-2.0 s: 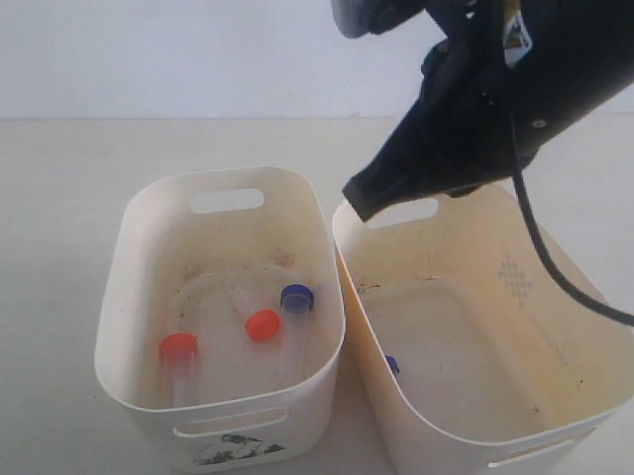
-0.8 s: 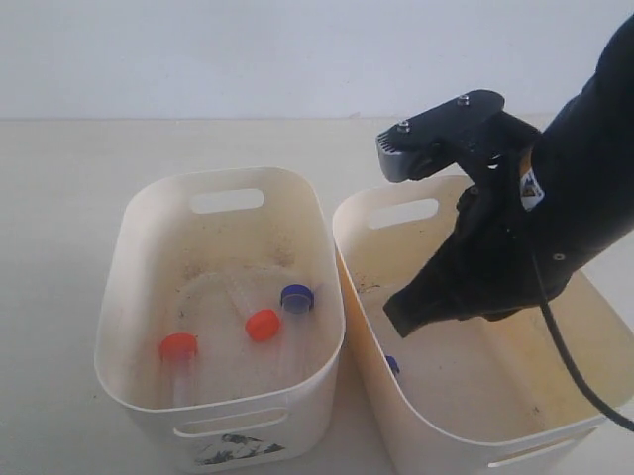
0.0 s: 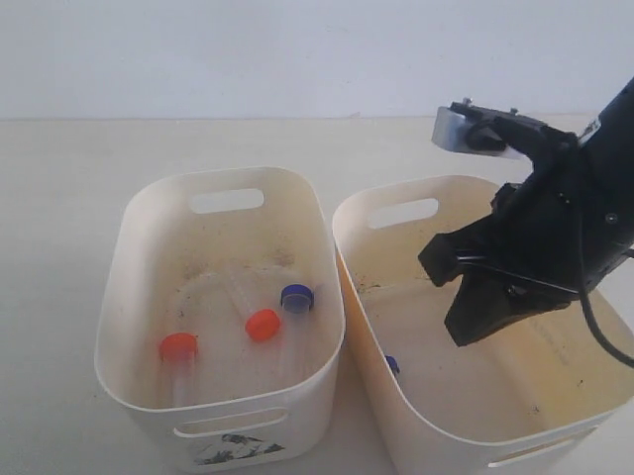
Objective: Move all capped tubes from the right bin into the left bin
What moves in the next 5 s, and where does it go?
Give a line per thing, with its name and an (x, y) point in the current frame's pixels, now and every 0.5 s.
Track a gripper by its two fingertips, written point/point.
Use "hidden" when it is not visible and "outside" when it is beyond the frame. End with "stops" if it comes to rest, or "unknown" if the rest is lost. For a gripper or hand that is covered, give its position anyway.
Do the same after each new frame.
clear tube with blue cap: (396, 392) (396, 392) (396, 392) (396, 392) (396, 392) (396, 392) hidden hidden (443, 382) (429, 361) (358, 255)
robot's right gripper: (453, 330)/(453, 330) (436, 344)/(437, 344) (439, 368)/(439, 368) (433, 358)/(434, 358) (432, 395)/(432, 395) (394, 409)/(465, 406) (388, 410)/(482, 401) (393, 445)/(488, 412) (437, 436)/(470, 425) (432, 421)/(465, 410) (405, 248)/(440, 238)

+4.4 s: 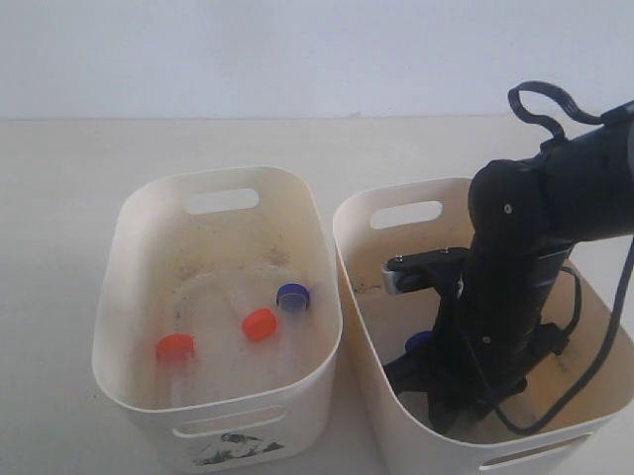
clear tube with blue cap: (443, 382) (372, 276) (301, 171) (253, 148) (233, 290) (233, 375) (241, 373) stops
robot's right gripper: (436, 431)/(468, 420) (414, 284)/(447, 272) (278, 166)/(315, 168) (216, 202)/(251, 192) (231, 212)/(269, 193) (264, 198)/(264, 197) (367, 125)/(367, 125) (395, 112)/(395, 112) (408, 106)/(408, 106) (440, 45)/(440, 44) outside

